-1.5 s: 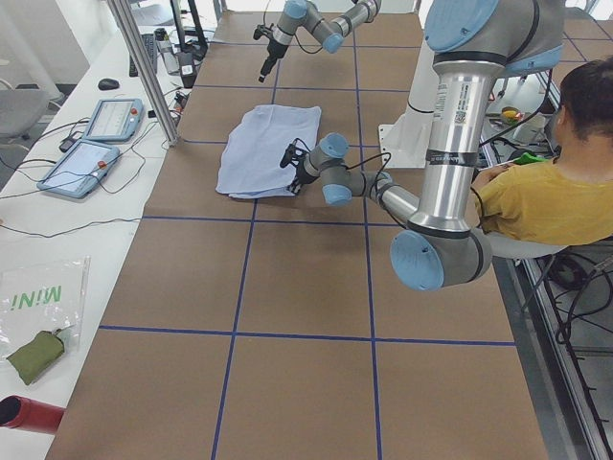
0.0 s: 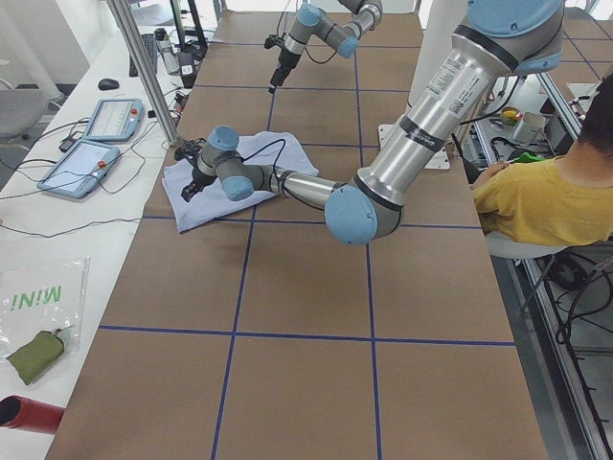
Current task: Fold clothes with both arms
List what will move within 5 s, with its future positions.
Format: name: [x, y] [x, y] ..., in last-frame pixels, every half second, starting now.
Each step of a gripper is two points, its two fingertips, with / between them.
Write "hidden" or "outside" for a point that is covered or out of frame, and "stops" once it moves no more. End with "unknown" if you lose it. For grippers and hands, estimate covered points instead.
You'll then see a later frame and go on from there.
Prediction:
robot's left gripper: [188, 200]/[199, 192] [199, 204]/[216, 188] [205, 202]/[220, 185] [206, 201]/[220, 184] [207, 202]/[221, 185] [207, 204]/[221, 187] [207, 204]/[221, 187] [207, 205]/[221, 188] [208, 206]/[221, 189] [208, 206]/[222, 189] [233, 191]/[243, 171]
robot's right gripper: [271, 93]/[279, 87] [274, 112]/[286, 106] [281, 132]/[294, 126] [283, 139]/[295, 134] [286, 143]/[298, 137] [285, 143]/[296, 137] [284, 144]/[295, 138] [285, 146]/[295, 140] [286, 146]/[293, 142] [288, 145]/[289, 144] [287, 144]/[288, 144]

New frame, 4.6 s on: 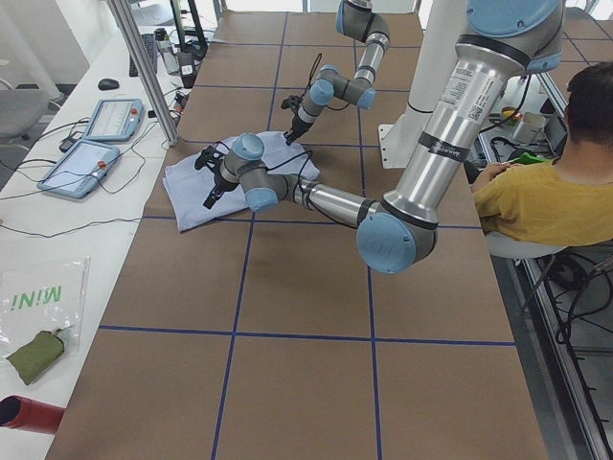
light blue shirt: [237, 178] [237, 178] [237, 178] [237, 178] [237, 178] [237, 178] [237, 178] [237, 178] [238, 178] [238, 177] [250, 169]
robot's left gripper: [208, 206]/[222, 188] [240, 189]/[250, 169] [294, 184]/[296, 163] [317, 182]/[316, 163] [318, 175]/[317, 167] [311, 177]/[309, 165] [310, 182]/[306, 165] [311, 184]/[307, 169] [311, 178]/[309, 172] [312, 172]/[312, 171] [316, 150]/[316, 150]
robot's right gripper: [288, 145]/[289, 144] [287, 144]/[288, 144] [287, 144]/[287, 143] [286, 143]/[287, 143] [286, 143]/[287, 143] [286, 143]/[287, 142] [286, 143]/[287, 142] [286, 143]/[287, 142] [287, 143]/[287, 142] [287, 142]/[288, 142] [296, 130]/[296, 130]

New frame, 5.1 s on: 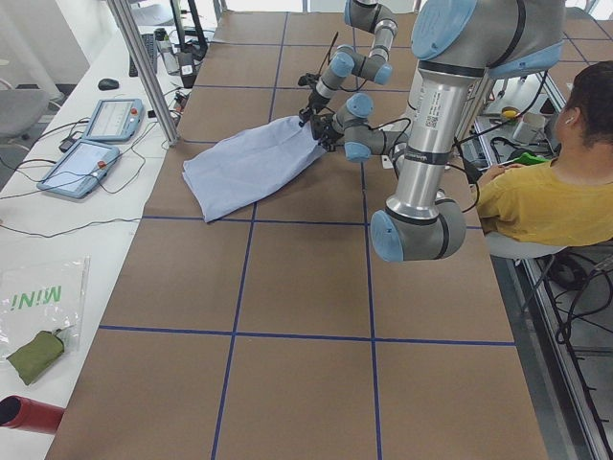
light blue shirt: [253, 167] [282, 155] [303, 145] [308, 142] [309, 142] [302, 147] [295, 152] [292, 155] [290, 155] stops
robot's left gripper: [319, 145]/[319, 145] [338, 128]/[338, 128] [354, 108]/[354, 108] [360, 102]/[360, 102] [354, 102]/[354, 102] [329, 113]/[329, 113] [298, 131]/[298, 131] [278, 152]/[278, 152] [268, 165]/[268, 165] [265, 171]/[265, 171] [259, 171]/[263, 158]
robot's right gripper: [300, 127]/[300, 127] [331, 110]/[332, 110] [356, 97]/[356, 97] [355, 89]/[355, 89] [343, 85]/[343, 85] [318, 88]/[318, 88] [289, 107]/[290, 106] [271, 122]/[272, 122] [261, 131]/[261, 130] [256, 136]/[258, 134] [250, 137]/[260, 127]

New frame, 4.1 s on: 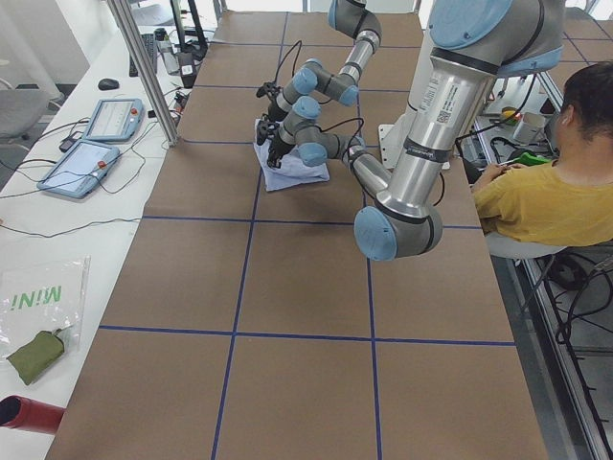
robot's left gripper: [268, 166]/[268, 166] [263, 173]/[263, 171] [259, 170]/[265, 153] [259, 174]/[267, 155] [265, 177]/[274, 158] [266, 178]/[276, 159] [266, 179]/[276, 160] [266, 179]/[276, 160] [266, 179]/[276, 159] [268, 177]/[277, 158] [273, 177]/[286, 159]
robot's right gripper: [259, 133]/[259, 133] [253, 137]/[258, 132] [252, 139]/[262, 128] [256, 141]/[264, 129] [266, 123]/[272, 111] [285, 123]/[291, 112] [292, 131]/[297, 119] [292, 135]/[297, 123] [289, 130]/[294, 119] [279, 97]/[284, 86] [266, 52]/[267, 41]

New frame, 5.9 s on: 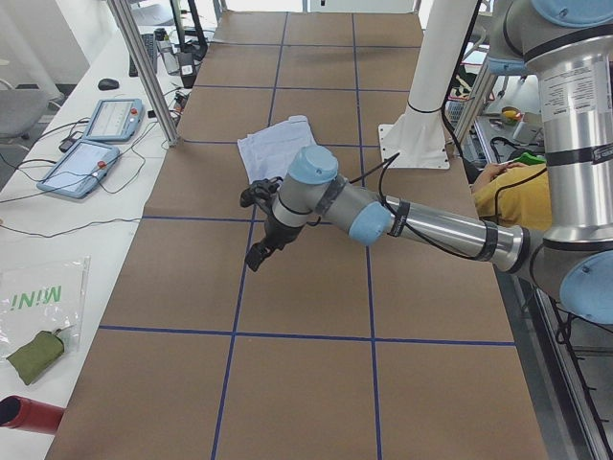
robot's left gripper: [253, 265]/[277, 247] [267, 336]/[284, 305] [298, 351]/[307, 314] [300, 331]/[311, 298] [299, 322]/[312, 291] stops
robot's right gripper: [322, 7]/outside [332, 7]/outside stops

